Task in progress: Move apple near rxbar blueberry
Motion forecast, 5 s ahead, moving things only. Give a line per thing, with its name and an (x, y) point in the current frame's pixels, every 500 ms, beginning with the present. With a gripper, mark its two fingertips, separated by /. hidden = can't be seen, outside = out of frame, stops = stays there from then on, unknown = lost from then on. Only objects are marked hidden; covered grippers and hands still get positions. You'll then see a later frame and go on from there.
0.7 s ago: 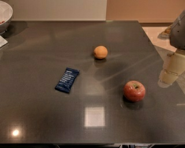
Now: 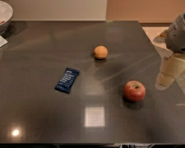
red apple: (134, 91) (134, 91) (134, 91) (134, 92) (134, 93) (134, 92) (129, 84) (116, 79) (102, 77) (91, 77) (83, 77)
robot gripper: (154, 41)/(160, 88) (144, 51)/(153, 98) (133, 62)/(146, 108) (131, 70)/(142, 108) (129, 79)/(138, 107) (127, 83)/(135, 105) (123, 75)/(130, 96) (110, 71)/(116, 91) (98, 69)/(103, 89) (87, 69)/(92, 89) (79, 69)/(84, 90)

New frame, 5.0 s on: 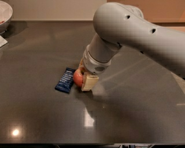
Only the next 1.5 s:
red apple: (83, 77) (82, 79) (81, 80) (80, 81)
robot gripper: (79, 69)/(84, 90) (78, 71)/(83, 91) (77, 72)/(82, 92) (76, 73)/(82, 93)

